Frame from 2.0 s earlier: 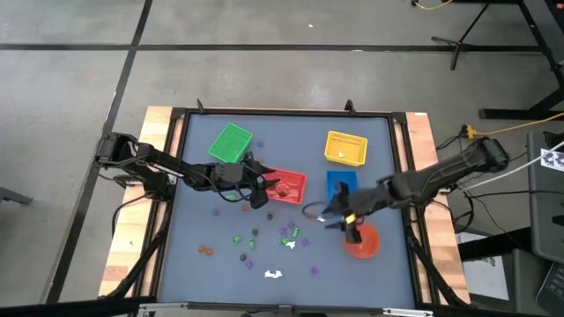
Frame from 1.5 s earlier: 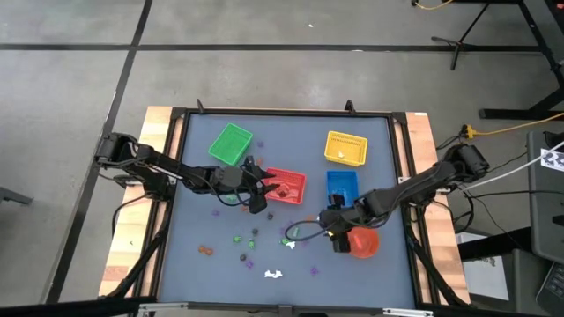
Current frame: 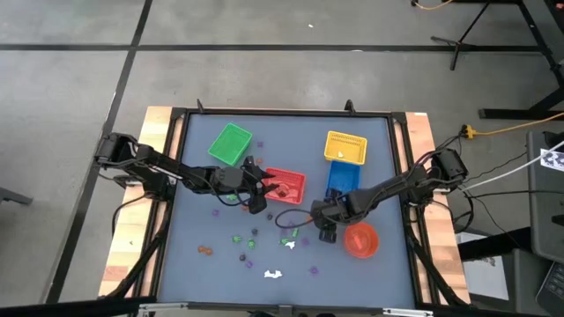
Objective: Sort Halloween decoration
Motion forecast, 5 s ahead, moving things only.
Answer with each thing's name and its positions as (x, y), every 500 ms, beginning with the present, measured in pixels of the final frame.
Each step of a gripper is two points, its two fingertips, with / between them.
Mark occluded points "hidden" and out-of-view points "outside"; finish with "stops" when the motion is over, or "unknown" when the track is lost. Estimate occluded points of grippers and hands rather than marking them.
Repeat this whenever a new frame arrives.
robot's right gripper: (320, 223)/(321, 214) (320, 222)/(320, 217) (319, 223)/(320, 218) (314, 224)/(314, 219) (314, 223)/(315, 217) (313, 224)/(314, 218) (315, 223)/(315, 217) (315, 222)/(316, 218) (313, 221)/(313, 217) (318, 210)/(317, 206) (335, 174)/(335, 169)

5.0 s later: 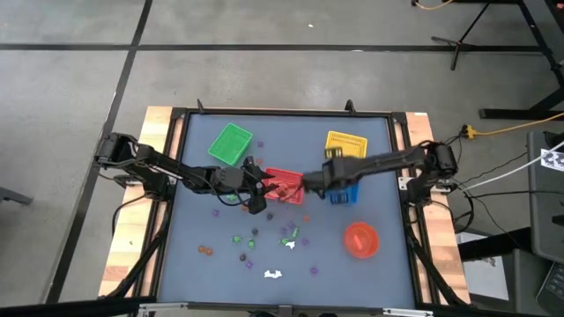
robot's left gripper: (277, 178)/(279, 187) (277, 178)/(279, 187) (277, 178)/(279, 187) (277, 178)/(279, 187) (278, 183)/(279, 192) (268, 221)/(266, 230) (262, 226)/(259, 235) (259, 229)/(256, 238) (258, 231)/(256, 237) (258, 232)/(257, 235) (260, 230)/(259, 233)
robot's right gripper: (335, 174)/(335, 169) (339, 145)/(339, 140) (339, 142)/(340, 138) (339, 142)/(340, 138) (337, 144)/(339, 133) stops

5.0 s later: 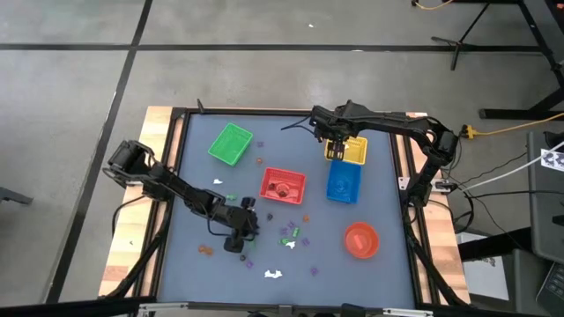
small black ornament: (255, 232) (269, 212) (283, 193) hidden hidden (271, 191) stops
robot's left gripper: (260, 230)/(259, 233) (277, 217)/(276, 220) (284, 192)/(284, 196) (284, 187)/(285, 192) (284, 177)/(286, 185) (291, 150)/(294, 157) (287, 134)/(291, 140) (268, 112)/(272, 119) (267, 124)/(269, 131) (263, 140)/(264, 147) (266, 150)/(265, 158)
robot's right gripper: (335, 144)/(338, 132) (335, 144)/(338, 132) (335, 144)/(338, 132) (335, 144)/(337, 132) (332, 143)/(335, 131) (329, 142)/(332, 129) (329, 142)/(333, 130) (335, 145)/(339, 133) (331, 151)/(334, 139) (324, 165)/(326, 152) (323, 174)/(324, 161)

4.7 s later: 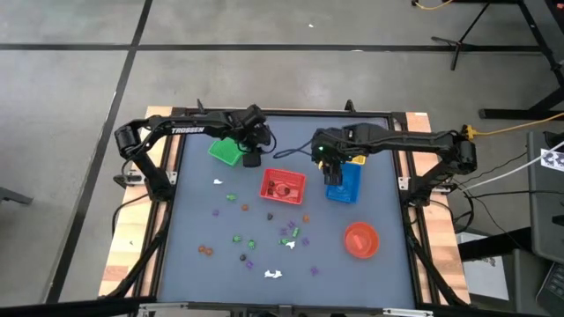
robot's left gripper: (266, 145)/(265, 153) (266, 151)/(265, 159) (263, 158)/(262, 166) (261, 158)/(261, 165) (261, 160)/(260, 166) (260, 161)/(260, 165) (260, 161)/(260, 165) (260, 161)/(260, 165) (260, 156)/(260, 160) (251, 144)/(251, 149) (236, 139)/(237, 144)
robot's right gripper: (324, 169)/(325, 156) (323, 178)/(323, 164) stops

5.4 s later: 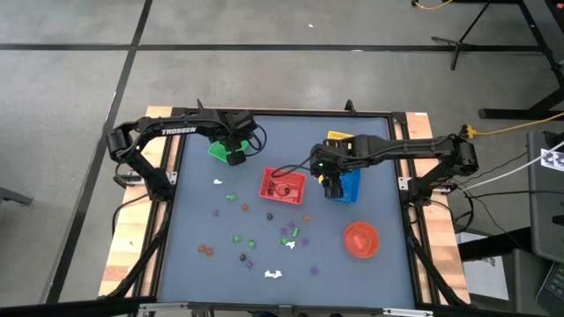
robot's left gripper: (235, 139)/(236, 144) (235, 138)/(237, 145) (235, 138)/(238, 146) (241, 143)/(242, 153) (228, 158)/(231, 167) (218, 170)/(220, 180) (210, 180)/(210, 189) (215, 178)/(216, 186) stops

